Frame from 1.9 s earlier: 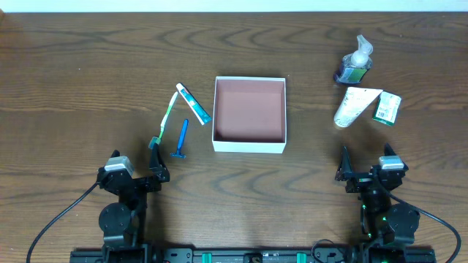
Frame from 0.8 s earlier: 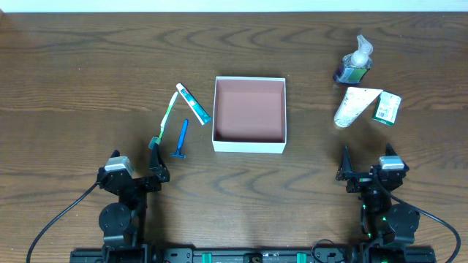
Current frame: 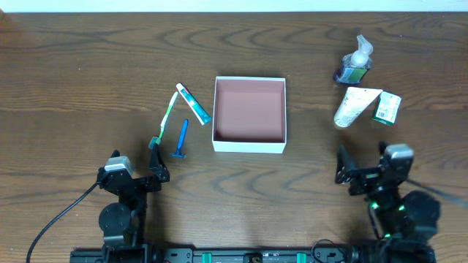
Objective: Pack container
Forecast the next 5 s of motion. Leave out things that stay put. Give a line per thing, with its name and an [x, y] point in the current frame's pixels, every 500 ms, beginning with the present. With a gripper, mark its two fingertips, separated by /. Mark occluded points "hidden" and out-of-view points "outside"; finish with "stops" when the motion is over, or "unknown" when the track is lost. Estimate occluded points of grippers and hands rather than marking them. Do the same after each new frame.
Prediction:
robot's right gripper: [340, 147]/[377, 143] [339, 121]/[377, 115] [322, 123]/[351, 119] [354, 88]/[396, 82] [352, 84]/[388, 80] [345, 84]/[379, 80] [343, 95]/[376, 93] [342, 90]/[376, 88] [330, 92]/[360, 89] [338, 92]/[355, 90] [338, 92]/[355, 90]

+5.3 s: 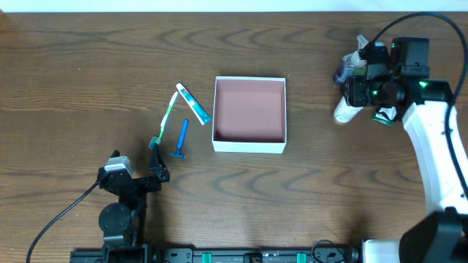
white lotion tube: [354, 100] [341, 87] [315, 84] [288, 85] [269, 84] [272, 84] [276, 85] [278, 83] [277, 83] [277, 83] hidden
robot's right gripper: [343, 87]/[361, 86] [327, 77]/[345, 73] [305, 70]/[324, 62] [263, 71]/[281, 62] [254, 71]/[270, 65] [257, 72]/[273, 67] [261, 71]/[275, 67] [260, 67]/[286, 61] [260, 60]/[287, 54] [262, 61]/[294, 51] [250, 102]/[280, 96]

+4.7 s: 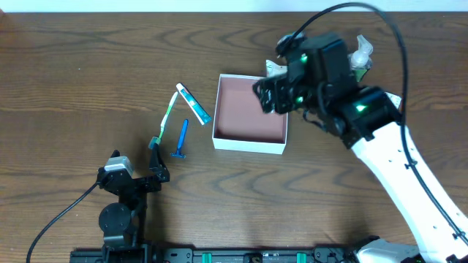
robot's right gripper: [254, 88]/[285, 79] [249, 115]/[278, 110] [257, 127]/[286, 123] [257, 122]/[286, 119] [248, 130]/[276, 121] [253, 139]/[281, 129] [259, 137]/[287, 125] [240, 91]/[272, 78] [319, 55]/[359, 59] [361, 39]/[399, 48] [369, 21]/[409, 25]

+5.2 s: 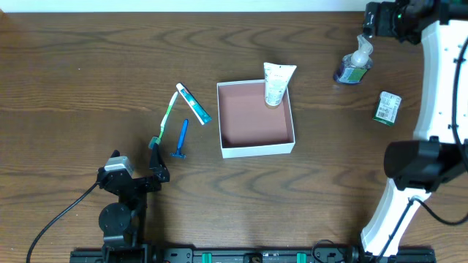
clear soap pump bottle: [355, 64] [355, 64] [355, 64] [356, 67] [357, 73] [348, 73] [328, 67] [302, 75] [270, 95] stops
robot's right gripper: [363, 27]/[401, 30] [356, 35]/[391, 36] [350, 51]/[375, 51] [357, 51]/[368, 51] [358, 53]/[366, 53] [364, 45]/[371, 45] [344, 18]/[352, 16] [287, 50]/[295, 46] [254, 74]/[260, 70] [252, 79]/[258, 75] [251, 81]/[256, 77]

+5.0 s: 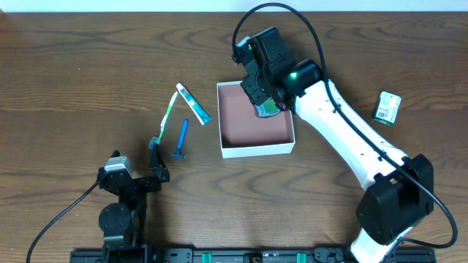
clear soap pump bottle: [268, 98] [266, 96] [258, 102] [258, 102] [258, 102] [258, 103] [260, 103] [263, 103] [266, 104] [268, 103] [271, 103]
robot's right gripper: [251, 81]/[256, 77] [250, 80]/[255, 76] [247, 86]/[259, 75] [243, 85]/[257, 72] [217, 95]/[232, 80] [223, 102]/[230, 95] [228, 108]/[230, 107] [238, 107]/[240, 105] [248, 105]/[249, 104] [253, 103]/[254, 101] [216, 87]/[238, 69]

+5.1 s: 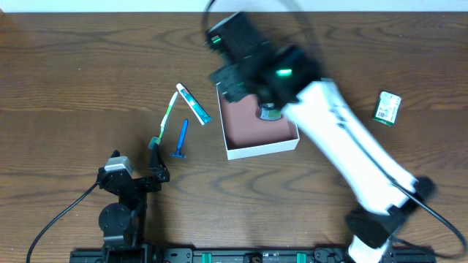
small green and white carton: [387, 108] [387, 108] [387, 108] [387, 108] [387, 108] [386, 108] [385, 107] [383, 107] [380, 99] [351, 98] [320, 101]
robot's right gripper: [226, 77]/[255, 58] [362, 73]/[409, 83] [380, 102]/[416, 119] [373, 98]/[408, 109] [380, 96]/[413, 106] [368, 104]/[398, 113] [369, 105]/[394, 113] [375, 105]/[390, 109] [368, 107]/[382, 111] [348, 87]/[363, 93] [300, 99]/[315, 107]

